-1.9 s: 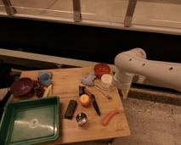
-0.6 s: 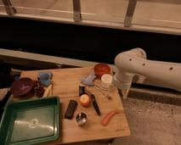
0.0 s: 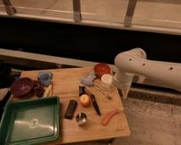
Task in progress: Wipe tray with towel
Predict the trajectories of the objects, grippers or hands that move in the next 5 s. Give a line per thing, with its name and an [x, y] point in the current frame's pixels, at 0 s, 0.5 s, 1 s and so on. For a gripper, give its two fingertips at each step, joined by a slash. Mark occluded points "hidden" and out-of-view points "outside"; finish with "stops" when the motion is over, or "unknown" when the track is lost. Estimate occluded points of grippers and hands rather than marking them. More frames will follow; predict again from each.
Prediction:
robot's right gripper: [111, 90]/[128, 98] [110, 90]/[128, 97] [97, 84]/[114, 88] [81, 79]/[97, 81] [82, 79]/[98, 81] [79, 76]/[94, 76] [82, 75]/[96, 75] [83, 75]/[97, 77] [82, 78]/[95, 80] [83, 80]/[96, 82] [83, 82]/[94, 82]

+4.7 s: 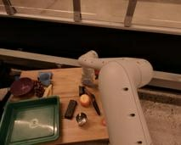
light grey-blue towel: [89, 80] [87, 78] [86, 77] [84, 76] [70, 77] [60, 83] [52, 88] [47, 91] [28, 107] [26, 115] [28, 121]
robot's right gripper: [83, 81]/[96, 82] [85, 82]/[92, 83] [87, 82]/[88, 82] [84, 77]/[85, 77] [73, 79]/[74, 79] [58, 87]/[59, 87] [56, 89]/[58, 88] [53, 90]/[54, 90] [35, 106]/[37, 105] [31, 112]/[32, 111] [31, 117]/[32, 116]

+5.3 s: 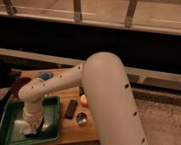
light grey-blue towel: [31, 129] [36, 121] [41, 114] [43, 115] [43, 122] [42, 129] [46, 117] [34, 115] [30, 126] [31, 127] [32, 120]
robot's right gripper: [34, 128]/[35, 127] [44, 128]/[45, 128] [47, 117]/[48, 117] [33, 115]/[35, 114] [27, 130]/[29, 129] [46, 131]/[47, 130] [52, 117]/[53, 117] [35, 116]/[36, 115] [28, 129]/[30, 128] [45, 131]/[47, 130] [47, 124]/[49, 124]

